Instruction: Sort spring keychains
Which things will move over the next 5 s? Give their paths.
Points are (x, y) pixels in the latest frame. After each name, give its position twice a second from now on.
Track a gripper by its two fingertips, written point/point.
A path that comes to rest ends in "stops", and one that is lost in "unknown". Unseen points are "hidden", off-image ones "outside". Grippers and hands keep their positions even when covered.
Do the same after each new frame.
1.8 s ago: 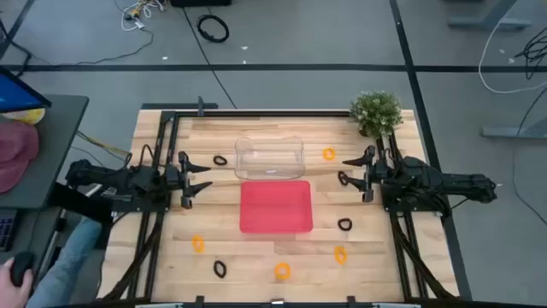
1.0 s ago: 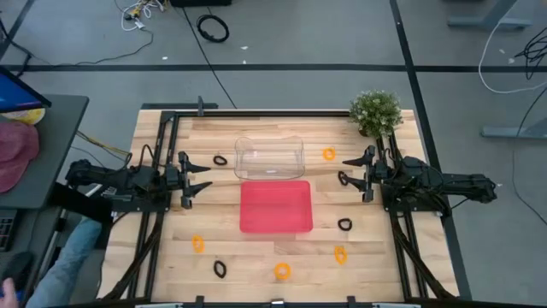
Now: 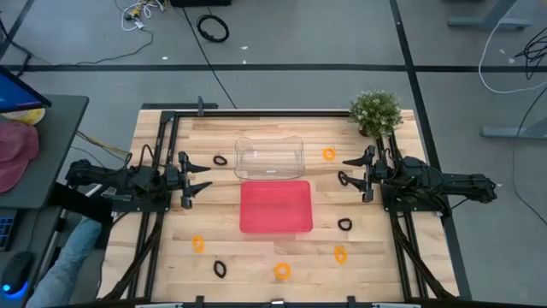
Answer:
robot's right gripper: (342, 177)/(343, 163) (342, 177)/(343, 163) (342, 177)/(343, 163) (342, 177)/(343, 163) (342, 177)/(343, 163) (365, 161)/(369, 144) (406, 149)/(405, 133) (438, 142)/(435, 125) (409, 133)/(409, 114) (362, 120)/(369, 105) (349, 134)/(357, 120)

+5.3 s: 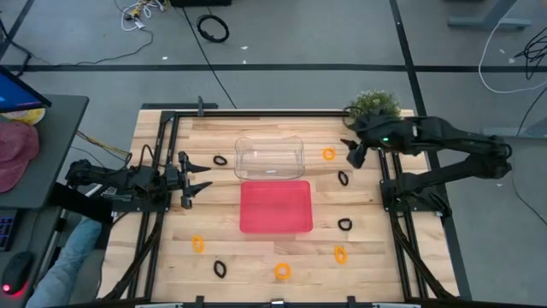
robot's right gripper: (341, 141)/(349, 128) (338, 146)/(347, 138) (338, 137)/(347, 129) (330, 128)/(340, 121) (327, 139)/(336, 131) (328, 141)/(336, 132) (330, 146)/(339, 138) (329, 151)/(338, 144) stops

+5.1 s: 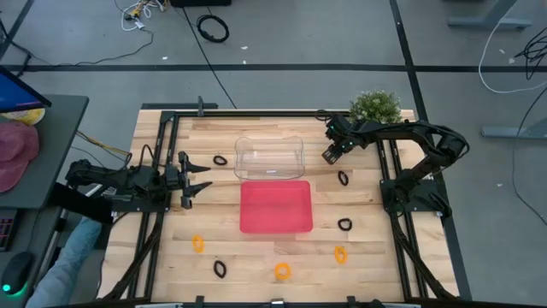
orange spring keychain: hidden (331, 154) (330, 150) (321, 146) (307, 143) (295, 141) (294, 142) (291, 146) (286, 164) (283, 175) (283, 175)
robot's right gripper: (332, 152)/(336, 148) (334, 153)/(334, 152) (335, 148)/(335, 148) (327, 131)/(327, 131) (304, 133)/(305, 132) (296, 137)/(296, 137) (293, 138)/(294, 138) (293, 139)/(293, 137) (292, 141)/(293, 135) (298, 146)/(300, 137) (299, 172)/(298, 162)

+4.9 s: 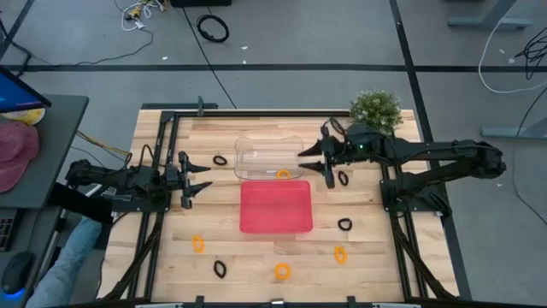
robot's right gripper: (299, 166)/(299, 156) (303, 194)/(302, 184) (314, 214)/(314, 206) (323, 232)/(323, 225) (324, 240)/(324, 231) (334, 234)/(336, 226) (338, 235)/(340, 227) (340, 249)/(342, 236) (340, 249)/(343, 239) (341, 252)/(344, 243) (340, 252)/(343, 243)

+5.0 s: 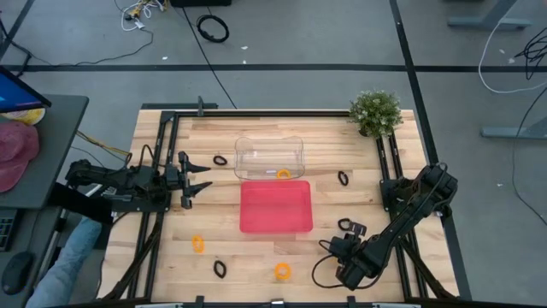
orange spring keychain: (340, 254) hidden hidden (327, 210) (309, 196) (303, 168) (297, 157) (290, 149) (284, 142) stops
robot's right gripper: (340, 252)/(343, 243) (343, 251)/(343, 250) (338, 239)/(338, 239) (330, 211)/(330, 211) (311, 193)/(312, 193) (304, 166)/(304, 166) (294, 144)/(294, 144) (283, 140)/(283, 139) stops

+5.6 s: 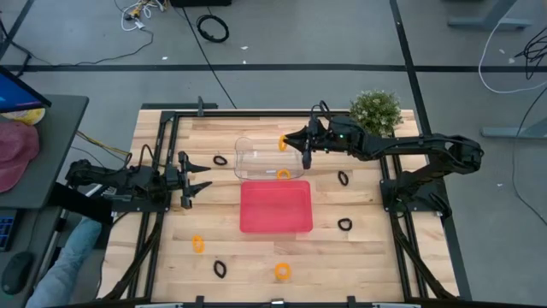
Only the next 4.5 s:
orange spring keychain: (282, 143) (277, 159) (274, 165) stops
robot's right gripper: (284, 140)/(285, 137) (285, 143)/(287, 134) (284, 151)/(285, 142) (285, 179)/(284, 168) (289, 207)/(287, 196) (295, 224)/(294, 212) (284, 248)/(282, 236) (283, 259)/(281, 248) (281, 268)/(279, 258) (283, 269)/(280, 259)

